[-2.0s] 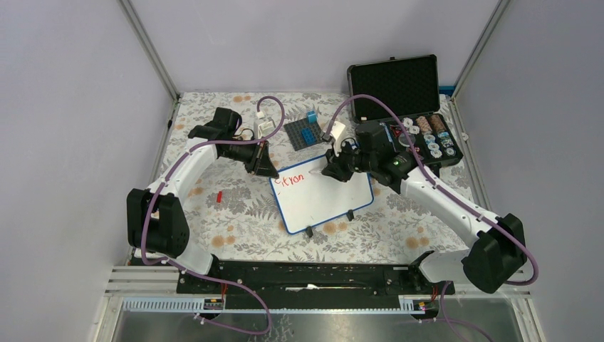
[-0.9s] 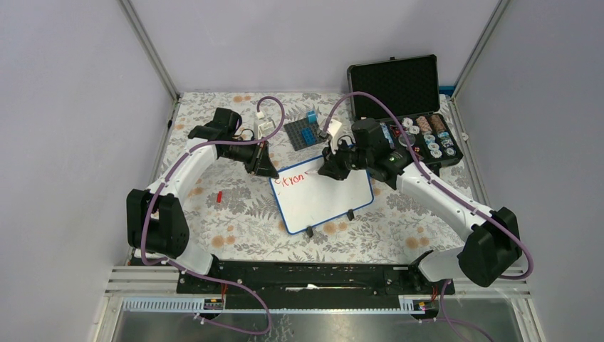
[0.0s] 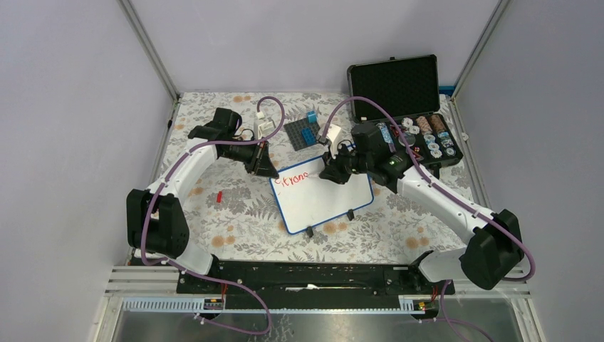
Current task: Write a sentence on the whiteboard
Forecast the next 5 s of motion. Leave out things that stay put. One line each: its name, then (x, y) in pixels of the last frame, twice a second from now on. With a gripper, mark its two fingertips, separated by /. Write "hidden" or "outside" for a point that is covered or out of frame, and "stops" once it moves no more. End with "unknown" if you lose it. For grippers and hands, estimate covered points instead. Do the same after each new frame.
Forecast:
white marker with red tip: (320, 175) (322, 174) (322, 173) (322, 174) (320, 179) (317, 182) (320, 179) (326, 183) (334, 179) (331, 174) (328, 172)
robot's right gripper: (320, 175)/(322, 172) (322, 174)/(323, 172) (321, 173)/(323, 170) (321, 173)/(323, 170) (320, 182)/(322, 179) (316, 181)/(317, 178) (319, 178)/(321, 175) (325, 186)/(326, 184) (333, 180)/(334, 177) (330, 173)/(331, 170) (326, 172)/(328, 169)

